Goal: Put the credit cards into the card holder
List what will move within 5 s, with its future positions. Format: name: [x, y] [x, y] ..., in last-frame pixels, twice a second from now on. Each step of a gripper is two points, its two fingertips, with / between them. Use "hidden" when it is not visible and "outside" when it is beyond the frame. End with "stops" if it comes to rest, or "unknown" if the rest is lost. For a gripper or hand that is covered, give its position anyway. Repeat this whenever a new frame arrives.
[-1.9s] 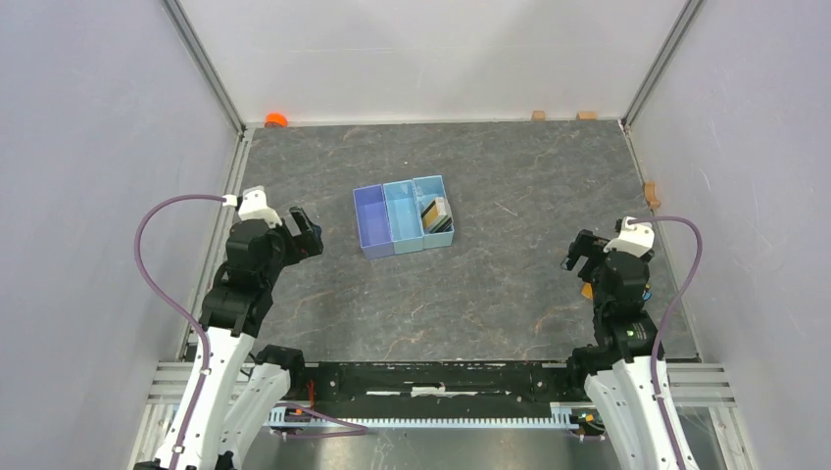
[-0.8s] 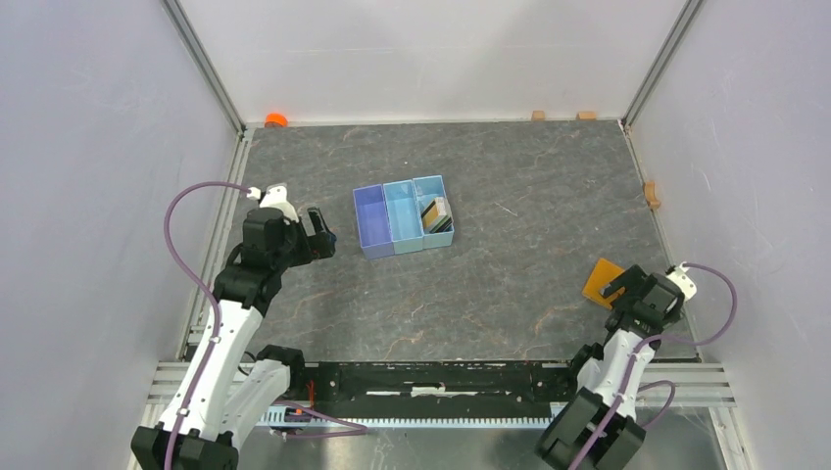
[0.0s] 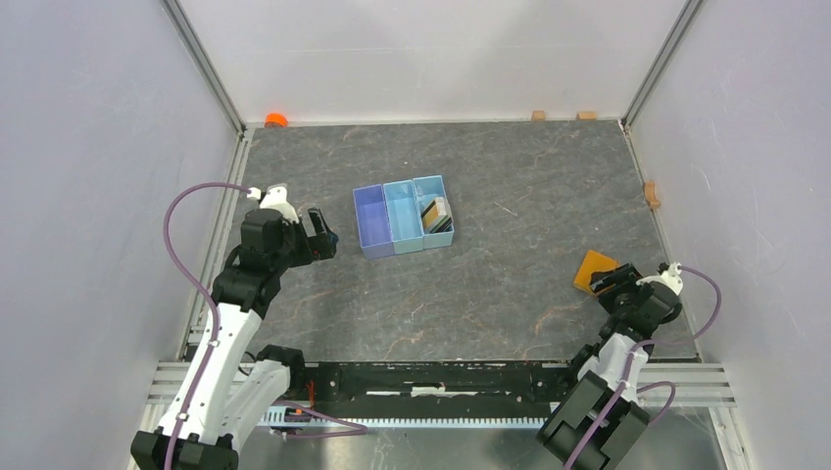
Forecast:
orange card holder: [596, 273] [580, 262] [576, 260] [576, 260] [576, 260] [576, 260] [576, 259] [576, 258] [572, 252] [561, 249] [522, 255]
robot's left gripper: [302, 244]/[335, 237] [312, 245]/[345, 241] [351, 250]/[379, 253] [366, 239]/[393, 246] [366, 239]/[393, 247] [367, 240]/[394, 248] [370, 242]/[397, 250] [371, 242]/[398, 251] [371, 243]/[398, 252] [378, 250]/[404, 260] [393, 254]/[416, 266]
robot's right gripper: [594, 274]/[608, 289] [582, 278]/[582, 278] [558, 252]/[558, 252] [563, 261]/[581, 274] [569, 260]/[577, 275] [574, 256]/[579, 271] [580, 258]/[585, 275] [575, 260]/[580, 275] [575, 264]/[575, 265] [564, 263]/[564, 263] [528, 265]/[528, 265]

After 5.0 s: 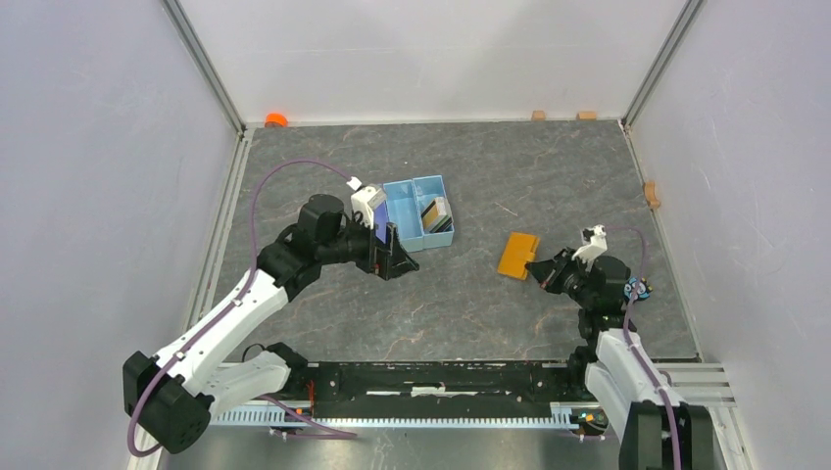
orange card holder: [518, 256] [467, 256] [450, 274] [438, 302] [440, 302] [440, 302] [440, 300] [439, 293] [437, 287] [433, 283] [431, 281]
robot's left gripper: [395, 254]/[418, 265] [408, 251]/[428, 261] [394, 248]/[416, 254] [386, 275]/[409, 277] [392, 295]/[411, 295] [400, 303]/[416, 303] [413, 303]/[422, 304] [419, 306]/[419, 306] [410, 298]/[421, 299] [404, 290]/[417, 291] [407, 278]/[420, 278]
robot's right gripper: [527, 264]/[527, 264] [483, 261]/[483, 261] [462, 279]/[462, 279] [445, 320]/[456, 308] [452, 314]/[462, 310] [446, 309]/[453, 308] [439, 312]/[444, 312] [437, 306]/[442, 306] [444, 299]/[451, 300] [438, 290]/[445, 290] [435, 288]/[444, 288]

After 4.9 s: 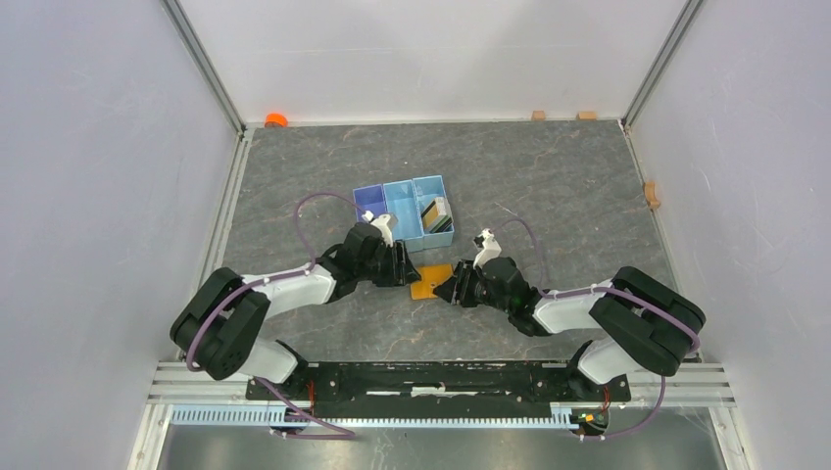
orange card holder: [431, 282] [430, 278] [432, 271] [432, 268] [431, 267] [430, 264] [430, 261] [430, 261] [430, 278] [432, 301] [432, 301]
robot's left gripper: [407, 278]/[420, 277] [407, 280]/[418, 280] [412, 277]/[414, 277] [415, 273]/[416, 273] [416, 272]/[416, 272] [415, 270]/[415, 270] [414, 268]/[415, 268] [416, 267]/[416, 267] [416, 275]/[417, 275] [402, 299]/[413, 301] [406, 301]/[418, 303]
robot's right gripper: [435, 288]/[444, 288] [432, 285]/[440, 285] [430, 283]/[436, 283] [435, 274]/[441, 275] [435, 271]/[441, 271] [432, 266]/[436, 267] [431, 264]/[433, 264] [423, 271]/[423, 271] [424, 281]/[428, 279] [451, 289]/[469, 284] [446, 303]/[459, 300]

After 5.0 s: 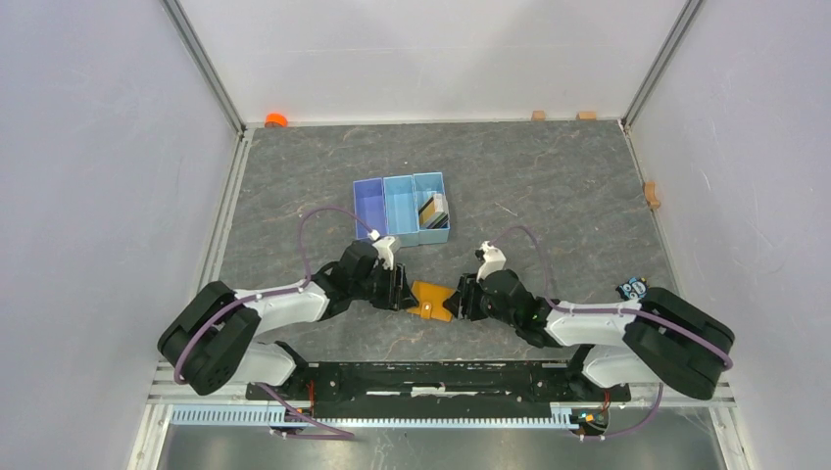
orange card holder: [432, 301] [428, 313] [427, 312] [426, 312] [425, 312] [432, 311] [445, 310] [450, 313] [452, 316] stops
robot's left gripper: [407, 302]/[418, 304] [420, 333]/[428, 337] [400, 309]/[424, 317] [396, 307]/[416, 313] [402, 308]/[416, 312] [400, 310]/[419, 317] [417, 308]/[436, 320] [425, 313]/[443, 327] [435, 310]/[447, 321] [441, 310]/[451, 320] [444, 307]/[455, 321]
robot's right gripper: [444, 302]/[457, 300] [422, 288]/[434, 284] [428, 294]/[449, 289] [423, 318]/[443, 314] [431, 311]/[443, 310] [448, 309]/[448, 309] [454, 301]/[454, 301] [455, 301]/[455, 301] [459, 301]/[459, 301] stops

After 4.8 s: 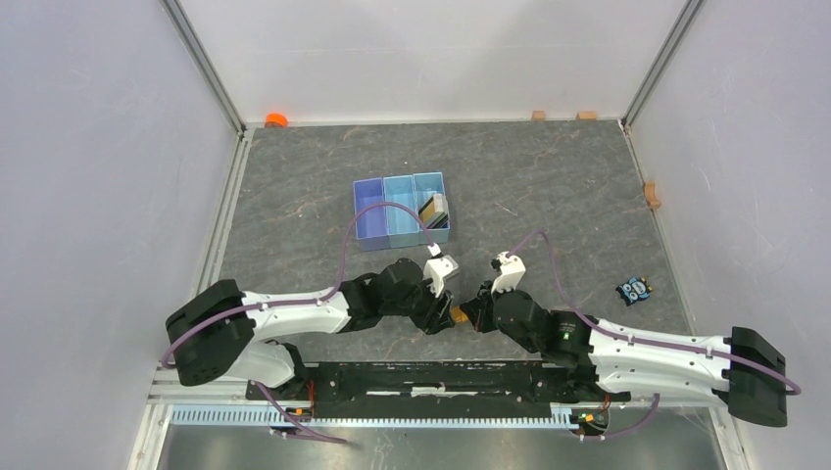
orange card holder: [457, 314] [458, 314] [458, 314] [456, 308] [437, 308] [428, 308] [424, 306] [423, 305] [425, 306] stops
robot's left gripper: [444, 310]/[454, 322] [446, 304]/[456, 318] [451, 303]/[458, 313] [438, 298]/[438, 298] [418, 311]/[418, 311] [414, 306]/[414, 306] [407, 303]/[407, 303] stops
robot's right gripper: [463, 304]/[463, 304] [465, 304]/[465, 304] [465, 307]/[465, 307] [480, 307]/[480, 307] [478, 306]/[495, 305] [444, 301]/[460, 297] [424, 299]/[438, 295] [426, 301]/[437, 298] [438, 307]/[450, 306] [440, 309]/[450, 309] [435, 310]/[444, 309]

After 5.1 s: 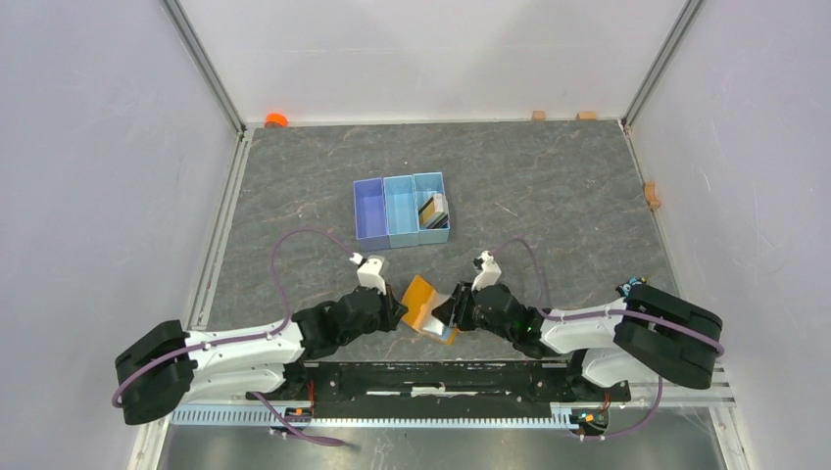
robot's left gripper: [406, 307]/[406, 307] [407, 319]/[407, 319] [396, 321]/[409, 325] [389, 326]/[411, 332] [401, 323]/[410, 325] [410, 318]/[410, 318] [406, 318]/[406, 318] [396, 312]/[396, 312] [393, 310]/[393, 310] [398, 308]/[398, 308] [400, 306]/[400, 306]
robot's right gripper: [433, 310]/[442, 310] [420, 309]/[429, 308] [415, 308]/[430, 307] [412, 308]/[430, 306] [414, 307]/[433, 305] [425, 320]/[444, 317] [440, 333]/[459, 331] [444, 348]/[461, 344] [442, 326]/[460, 325] [442, 322]/[459, 324] [434, 316]/[446, 317]

